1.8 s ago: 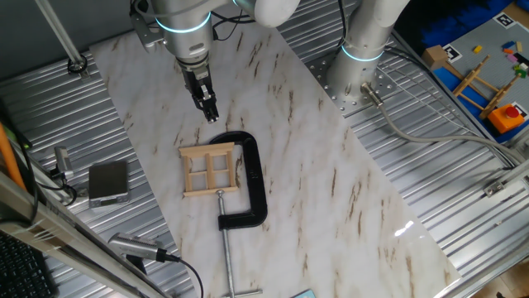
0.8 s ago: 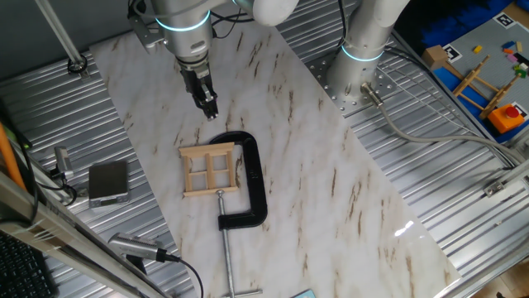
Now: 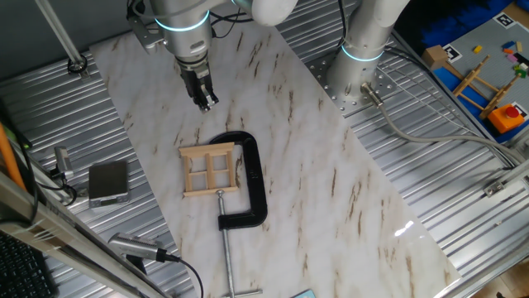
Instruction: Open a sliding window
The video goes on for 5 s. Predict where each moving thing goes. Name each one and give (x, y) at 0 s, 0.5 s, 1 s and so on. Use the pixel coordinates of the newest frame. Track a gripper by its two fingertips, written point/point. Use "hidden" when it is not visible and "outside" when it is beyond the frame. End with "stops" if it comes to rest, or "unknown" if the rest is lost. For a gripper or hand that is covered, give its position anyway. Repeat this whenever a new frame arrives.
gripper: (204, 111)/(204, 110) (204, 110)/(204, 110) (204, 110)/(204, 110) (204, 110)/(204, 110) (204, 110)/(204, 110) (204, 111)/(204, 111) (204, 110)/(204, 110) (203, 124)/(203, 124) (208, 147)/(208, 147) (214, 160)/(214, 160) (218, 162)/(218, 162)

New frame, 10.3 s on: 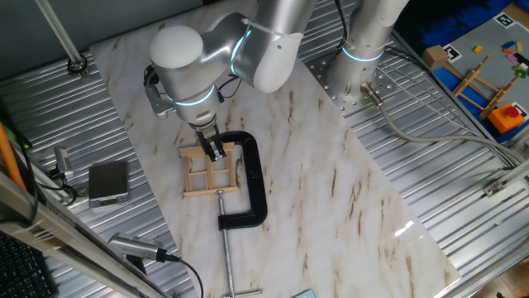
gripper: (216, 159)/(216, 159) (216, 166)/(216, 166) (217, 169)/(217, 169) (221, 168)/(221, 168) (223, 173)/(220, 164) (223, 176)/(219, 166) (224, 176)/(220, 166) (224, 178)/(220, 168) stops

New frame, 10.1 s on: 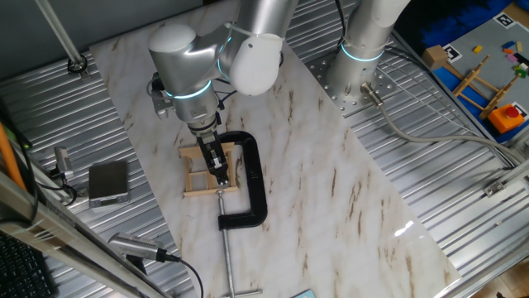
gripper: (225, 187)/(220, 173) (225, 187)/(220, 174) (225, 188)/(220, 175) (225, 186)/(221, 177) (226, 188)/(221, 174) (226, 189)/(221, 175) (227, 189)/(221, 176) (226, 191)/(221, 178) (226, 195)/(221, 181) (226, 199)/(221, 185) (226, 204)/(221, 190)

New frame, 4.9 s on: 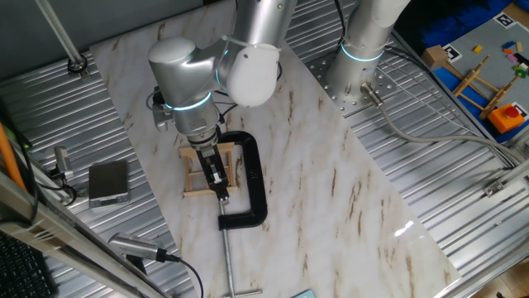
gripper: (226, 203)/(221, 190) (226, 204)/(221, 190) (227, 202)/(222, 188) (225, 194)/(219, 180) (225, 177)/(218, 163) (228, 172)/(220, 158) (228, 173)/(221, 160) (226, 174)/(221, 164) (226, 175)/(221, 166) (226, 177)/(221, 168) (227, 179)/(221, 168)

